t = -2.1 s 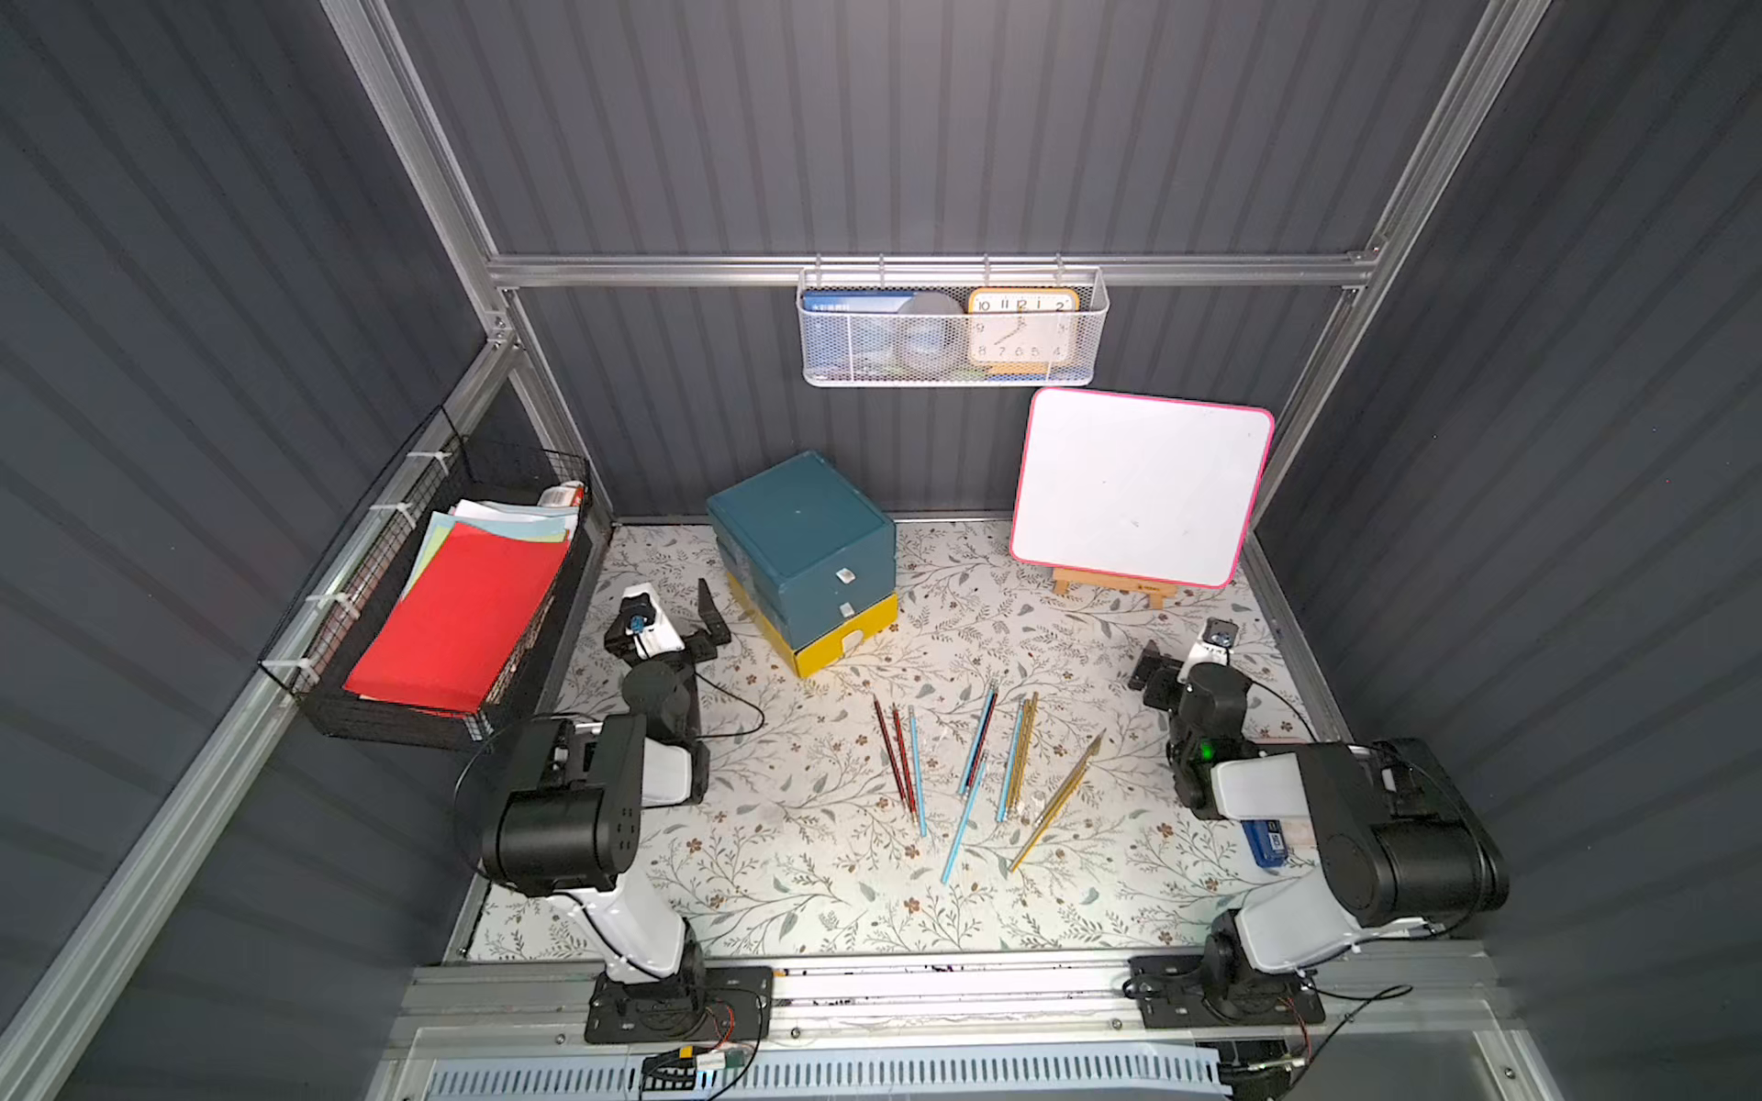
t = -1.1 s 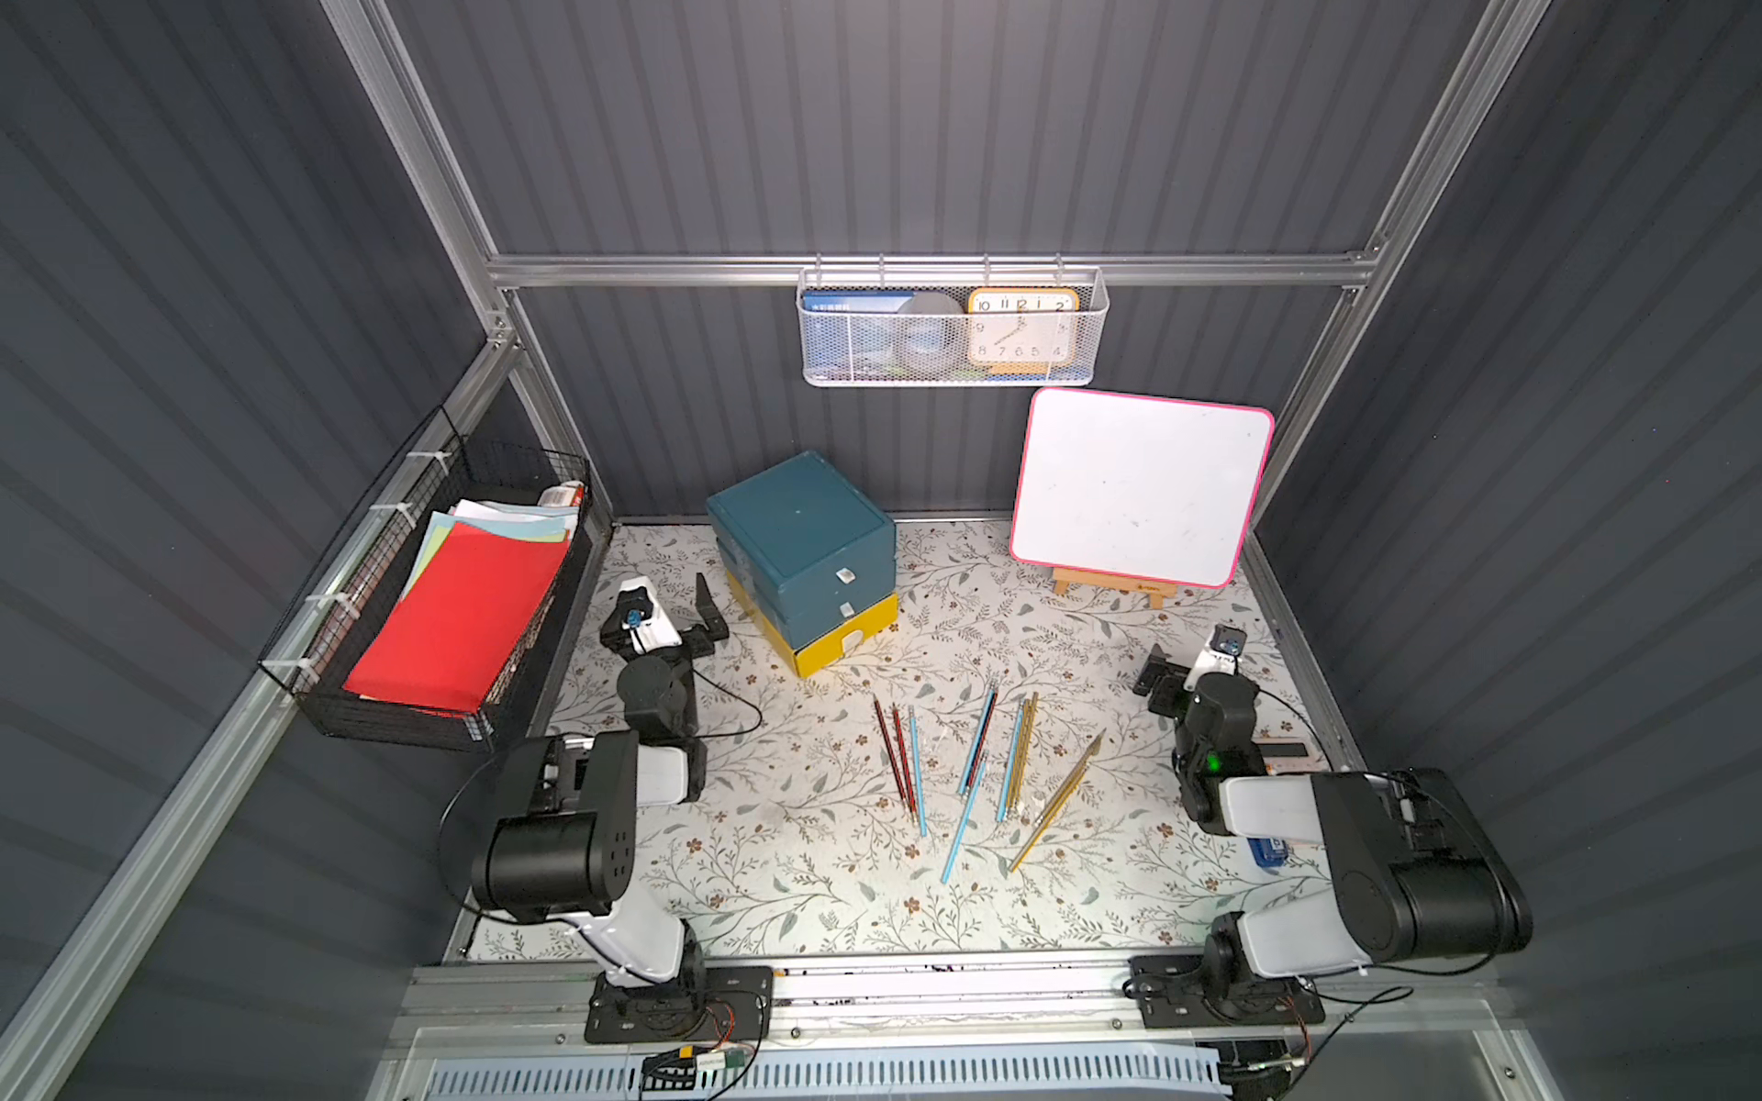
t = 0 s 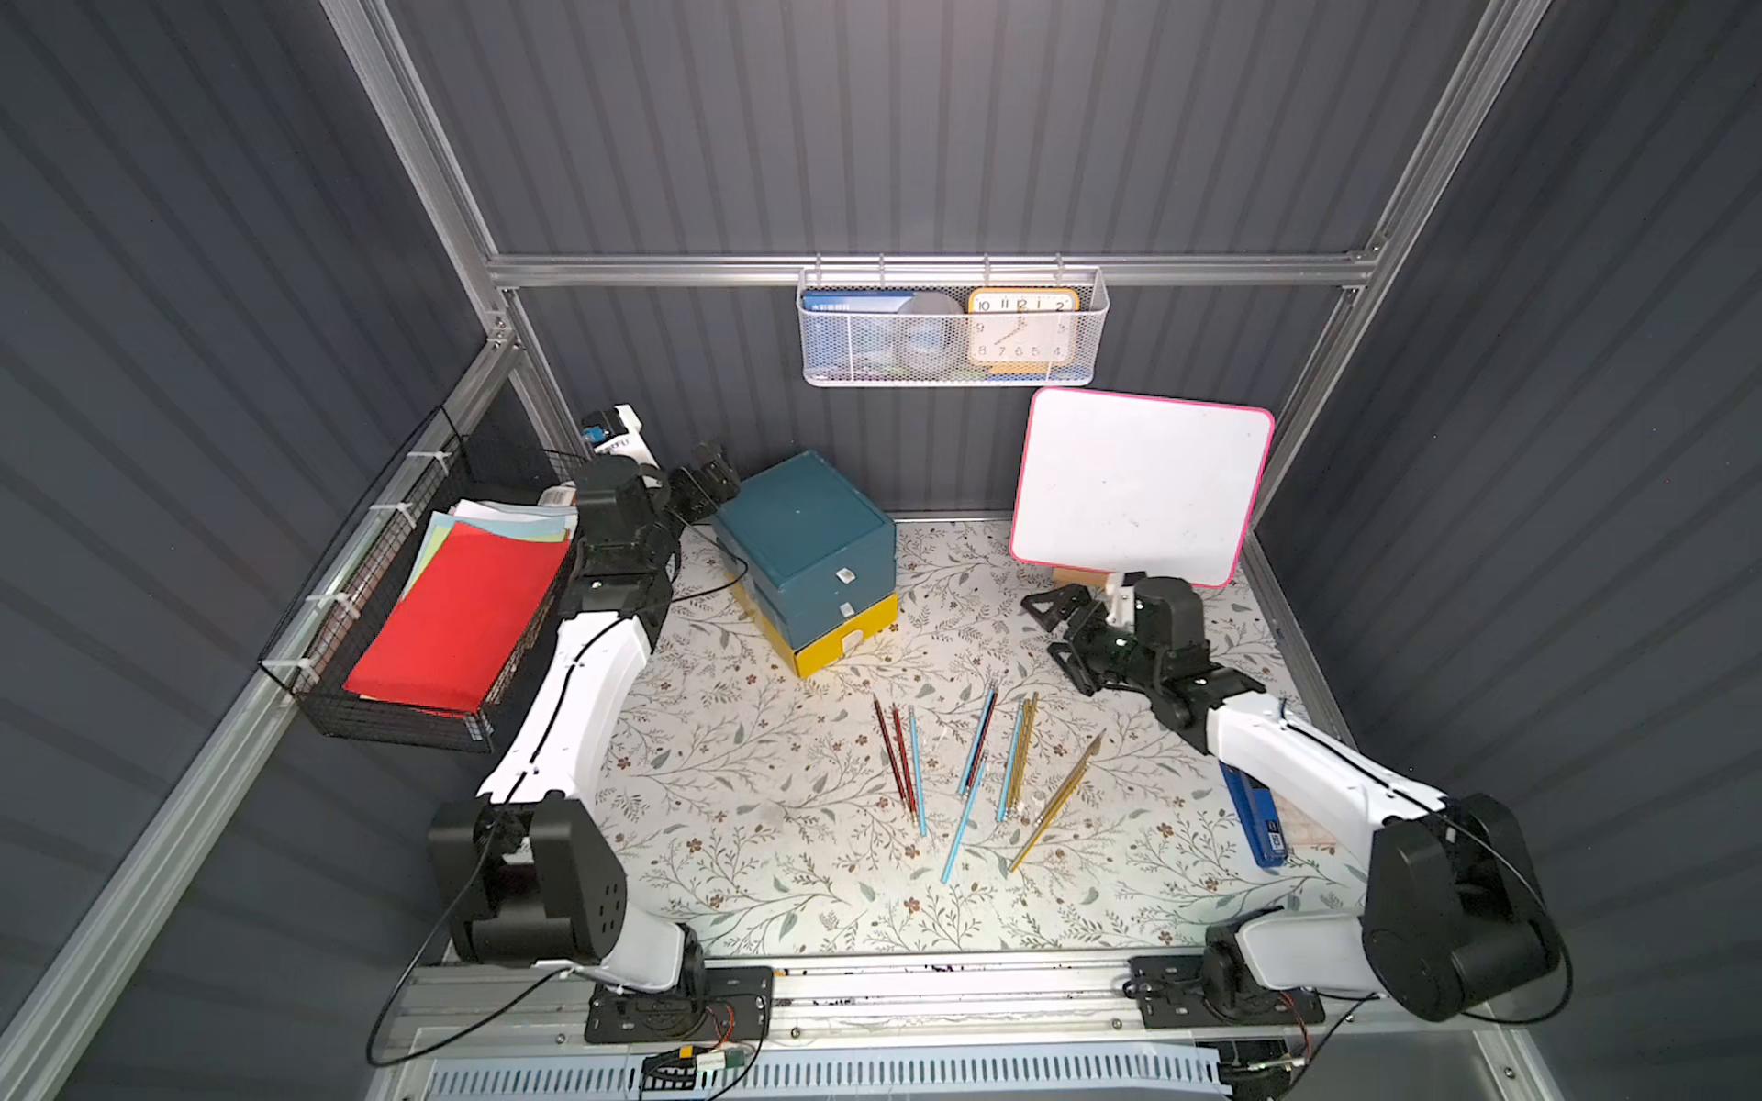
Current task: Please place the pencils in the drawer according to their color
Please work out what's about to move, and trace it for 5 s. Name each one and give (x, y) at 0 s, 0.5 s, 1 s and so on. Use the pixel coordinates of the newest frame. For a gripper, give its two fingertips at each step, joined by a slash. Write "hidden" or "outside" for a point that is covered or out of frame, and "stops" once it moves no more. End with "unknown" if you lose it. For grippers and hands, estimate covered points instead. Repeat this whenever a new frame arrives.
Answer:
teal drawer: (815, 542) (815, 542) (815, 542) (816, 544) (822, 550) (829, 560) (845, 581) (856, 597) (864, 605) stops
left gripper: (688, 460)/(721, 446) (738, 525)/(741, 481) (742, 535)/(744, 492) (747, 541)/(746, 500) stops
right gripper: (1049, 650)/(1021, 600) (921, 623)/(909, 575) (868, 602)/(863, 562) (849, 589)/(849, 566) (853, 591)/(853, 576) (859, 596)/(860, 588) (876, 617)/(878, 608) (886, 636)/(889, 628) (894, 644)/(896, 636) (898, 651)/(900, 641) (904, 663)/(901, 634)

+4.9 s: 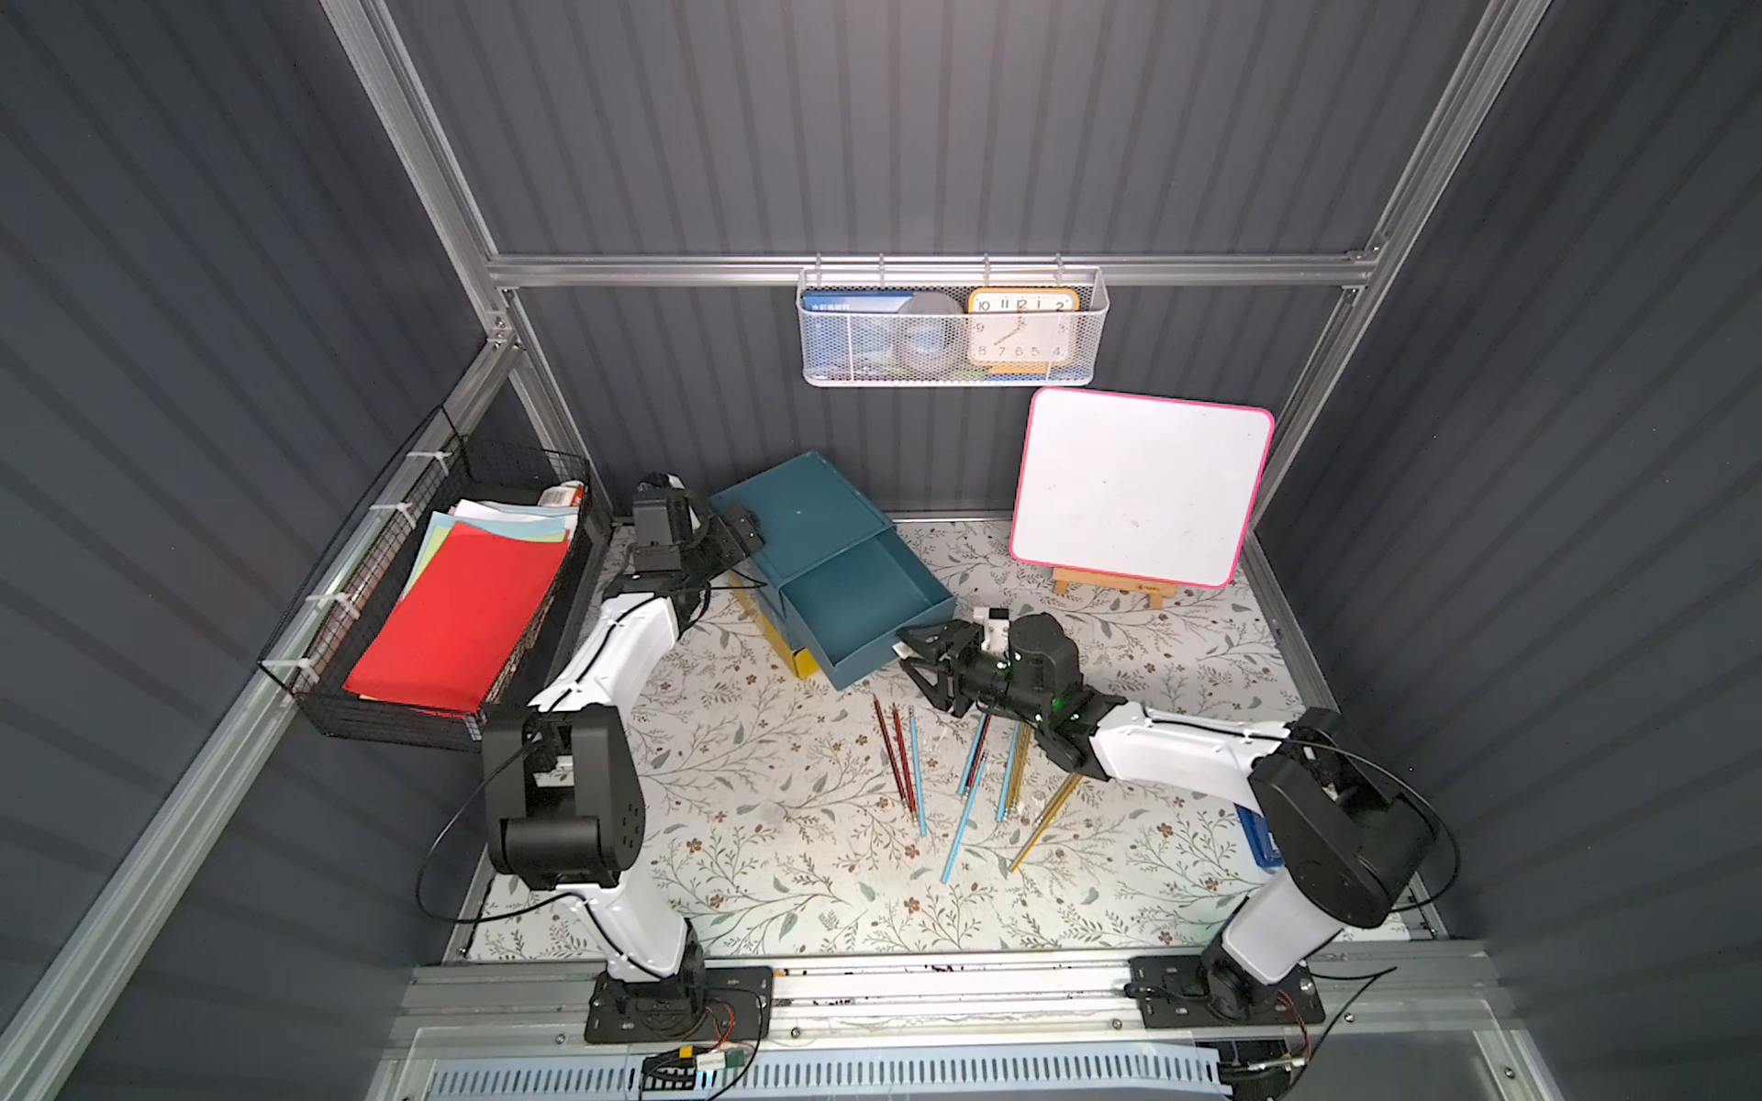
right gripper: (900, 661)/(898, 636) (928, 677)/(920, 625) (933, 697)/(934, 652) (938, 717)/(948, 679) (937, 736)/(952, 705) (918, 752)/(930, 725) (911, 764)/(926, 749) (909, 772)/(930, 766) (918, 777)/(934, 774) stops

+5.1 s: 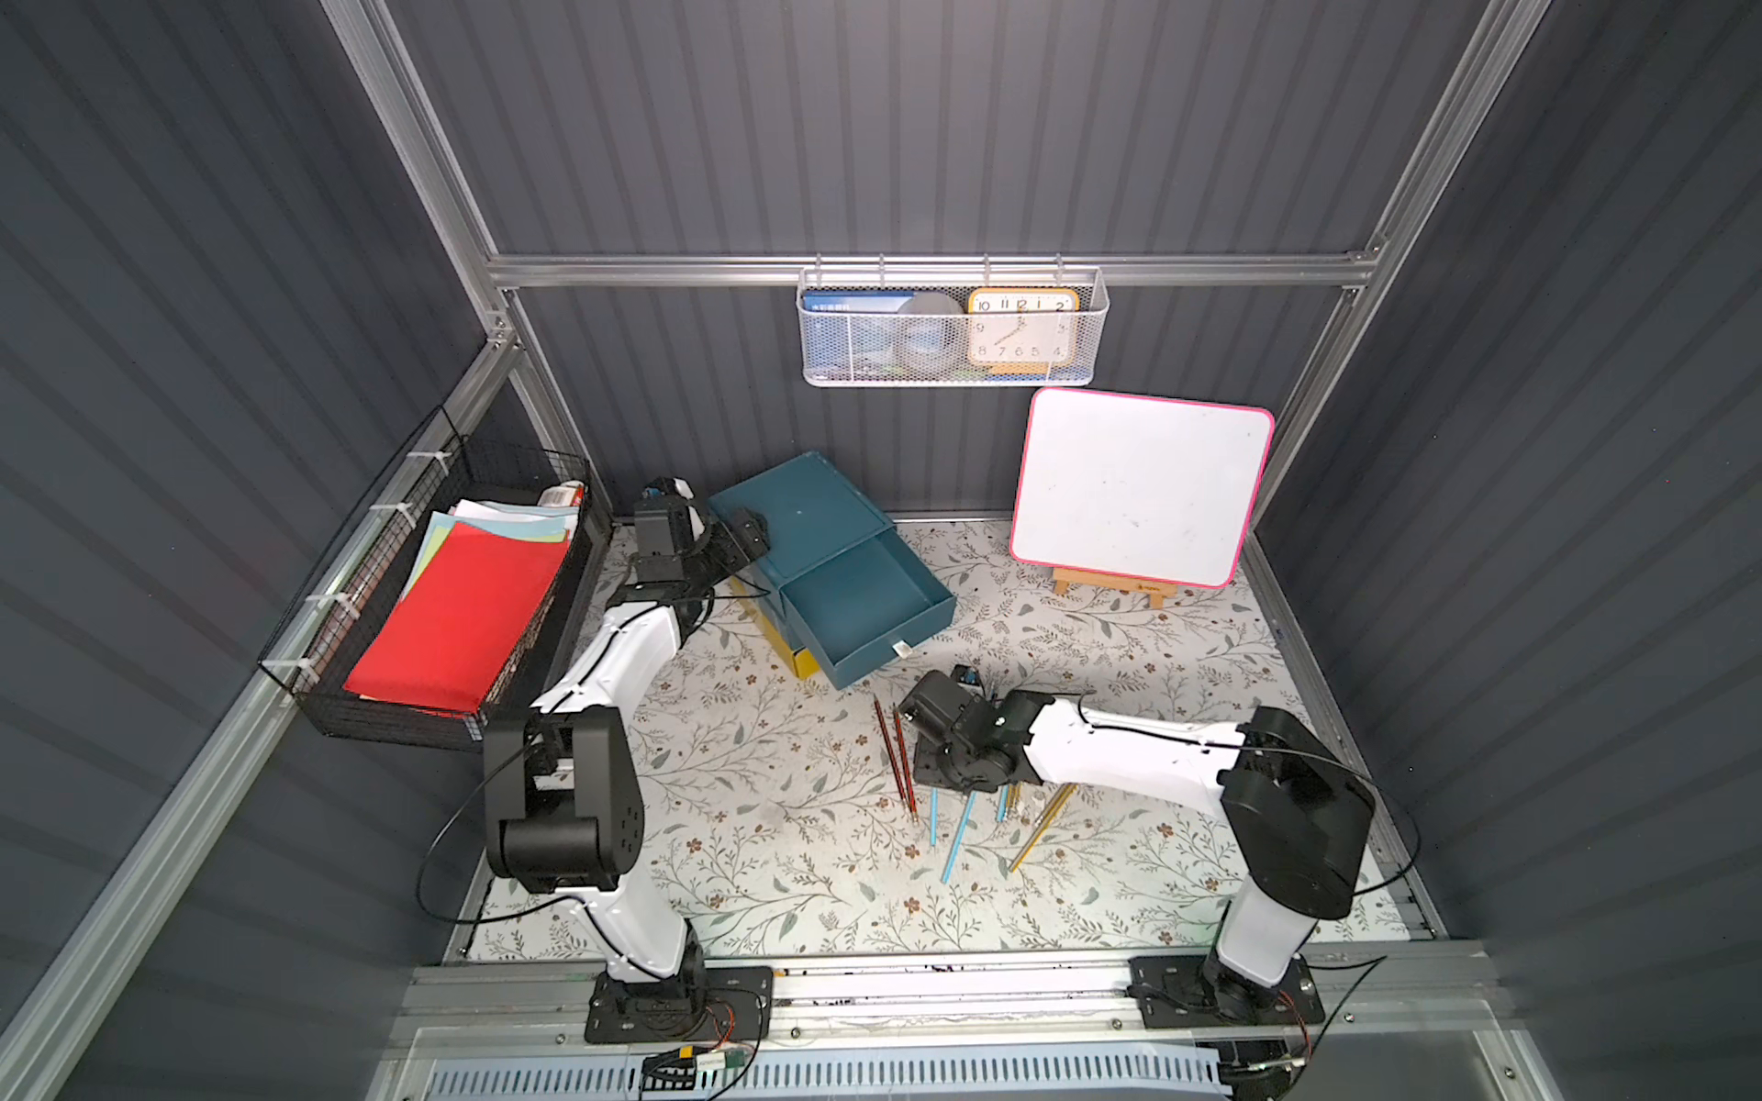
light blue pencil: (936, 782) (964, 779) (950, 705) (892, 643) (864, 620) (858, 606) (854, 595) (858, 598) stops
right gripper: (928, 784)/(942, 782) (958, 776)/(969, 773) (946, 702)/(951, 694) (890, 636)/(893, 626) (864, 611)/(867, 602) (859, 596)/(862, 588) (856, 586)/(859, 577) (856, 585)/(864, 572) (856, 584)/(873, 567) (884, 573)/(895, 556) (966, 680)/(975, 666)

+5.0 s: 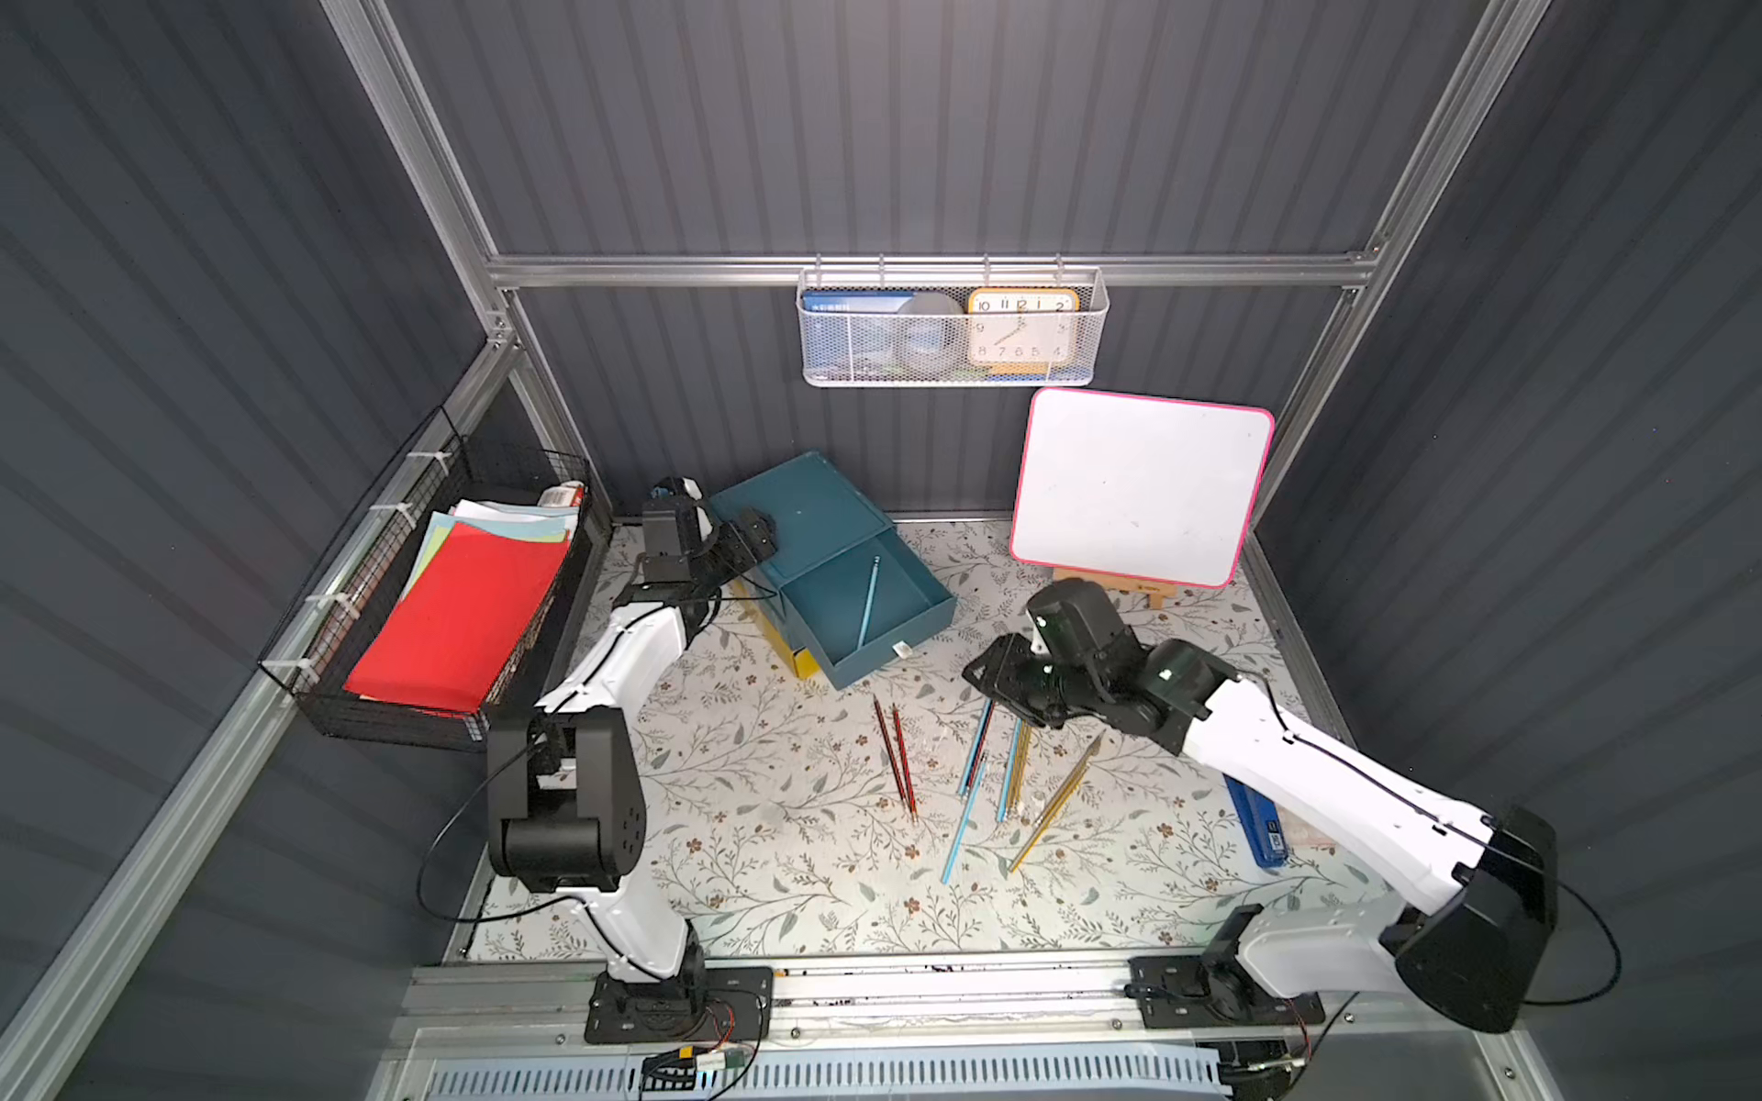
light blue pencil: (964, 820) (964, 820) (964, 820) (964, 820) (975, 823) (977, 823) (980, 819) (971, 762) (944, 672) (895, 608) (864, 592)
right gripper: (966, 680)/(975, 666) (961, 768)/(977, 760) (955, 790)/(977, 790) (953, 815)/(977, 815) (966, 820)/(980, 820) (971, 823)/(982, 823) (974, 819)/(985, 819) (966, 760)/(977, 758) (939, 669)/(947, 663) (892, 606)/(900, 597) (864, 589)/(873, 581)

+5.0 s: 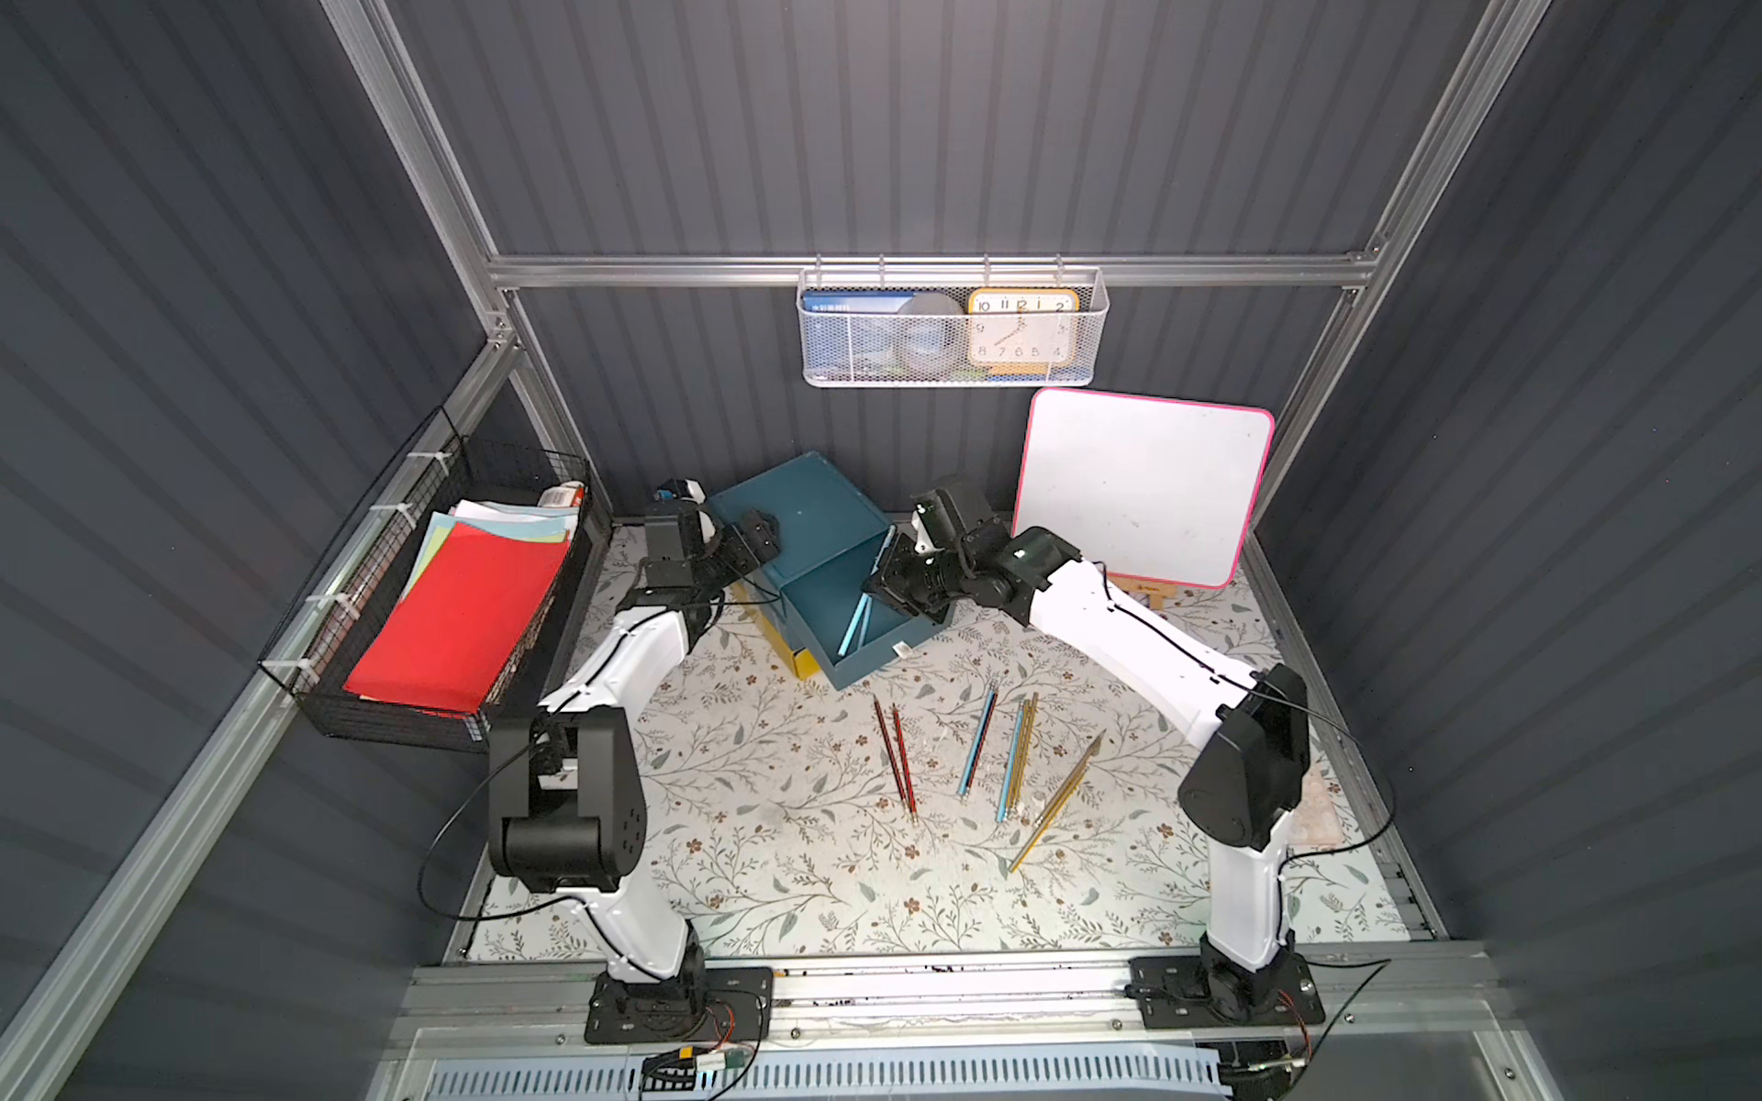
right gripper: (864, 589)/(873, 581) (858, 588)/(869, 578) (852, 587)/(864, 574) (856, 574)/(868, 560) (907, 581)/(917, 568) (966, 633)/(976, 621) (966, 666)/(978, 661) (966, 699)/(981, 700) (966, 718)/(983, 725) stops

